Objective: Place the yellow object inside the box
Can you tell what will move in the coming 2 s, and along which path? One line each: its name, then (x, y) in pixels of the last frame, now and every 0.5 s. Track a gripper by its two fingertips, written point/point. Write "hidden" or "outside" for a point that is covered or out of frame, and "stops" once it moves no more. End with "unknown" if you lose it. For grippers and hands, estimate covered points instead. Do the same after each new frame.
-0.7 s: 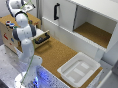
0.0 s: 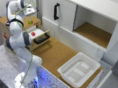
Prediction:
yellow cube: (29, 22) (38, 32) (46, 39) (52, 46) (59, 54)
gripper: (30, 19)/(28, 20) (39, 29)/(36, 29) (49, 36)/(46, 36) (54, 42)/(51, 42) (61, 51)/(59, 49)

